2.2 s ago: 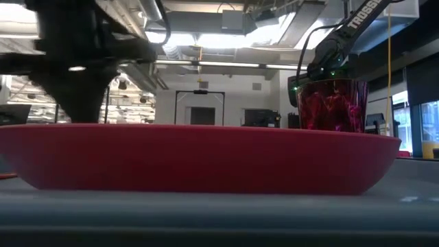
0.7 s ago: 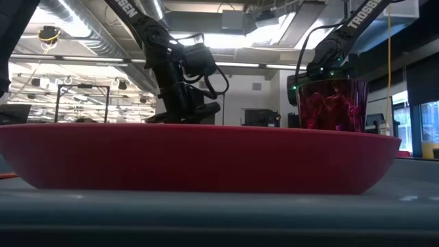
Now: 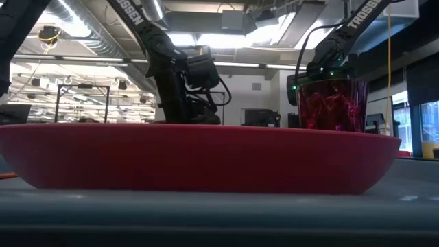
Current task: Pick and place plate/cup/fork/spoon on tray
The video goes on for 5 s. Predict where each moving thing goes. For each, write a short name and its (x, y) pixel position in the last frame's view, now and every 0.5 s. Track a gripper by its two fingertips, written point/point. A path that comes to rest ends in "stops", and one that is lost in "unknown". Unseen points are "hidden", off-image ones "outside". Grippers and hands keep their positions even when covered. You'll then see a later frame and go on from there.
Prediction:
robot's left gripper: (185, 166)/(189, 167) (190, 145)/(190, 145) (171, 133)/(171, 133) (209, 131)/(211, 130) (202, 149)/(207, 147) (197, 159)/(202, 159) (195, 168)/(198, 168) (197, 163)/(198, 163) (190, 143)/(190, 143) (161, 142)/(162, 142) (123, 139)/(123, 139)

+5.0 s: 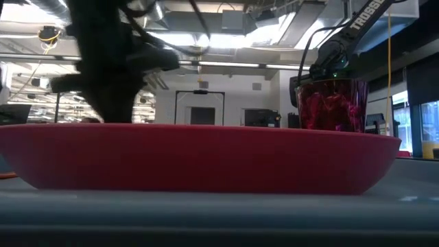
robot's left gripper: (128, 139)/(128, 139) (97, 153)/(97, 153) (80, 164)/(81, 164) (81, 163)/(86, 163) (91, 160)/(99, 159) (106, 147)/(114, 146) (135, 129)/(141, 128) (180, 138)/(185, 137) (168, 154)/(173, 153) (154, 156)/(159, 156) (146, 156)/(151, 157)

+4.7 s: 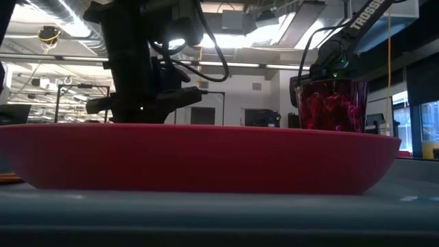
red plate: (196, 158) (196, 158) (196, 158) (196, 158) (200, 158) (218, 159) (237, 160) stops
robot's left gripper: (150, 156)/(155, 157) (148, 156)/(153, 157) (183, 100)/(188, 98) (114, 103)/(116, 101) (53, 132)/(52, 131) (75, 142)/(75, 141) (66, 121)/(64, 120) (109, 66)/(108, 63) (114, 60)/(111, 58) outside (108, 38)/(104, 32)
robot's right gripper: (350, 171)/(351, 171) (350, 171)/(351, 171) (352, 171)/(352, 171) (362, 170)/(362, 171) (361, 170)/(362, 170) (361, 170)/(361, 170) (364, 156)/(364, 157) (330, 106)/(331, 107) (336, 69)/(337, 70) outside (400, 8)/(396, 11)

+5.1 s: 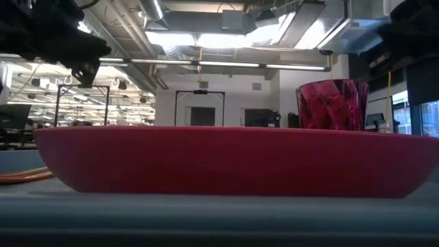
robot's left gripper: (110, 47)/(106, 42) (115, 60)/(113, 56) (112, 94)/(110, 92) (103, 60)/(99, 57) stops
robot's right gripper: (390, 24)/(386, 27) (367, 37)/(365, 40) (351, 56)/(349, 58) stops

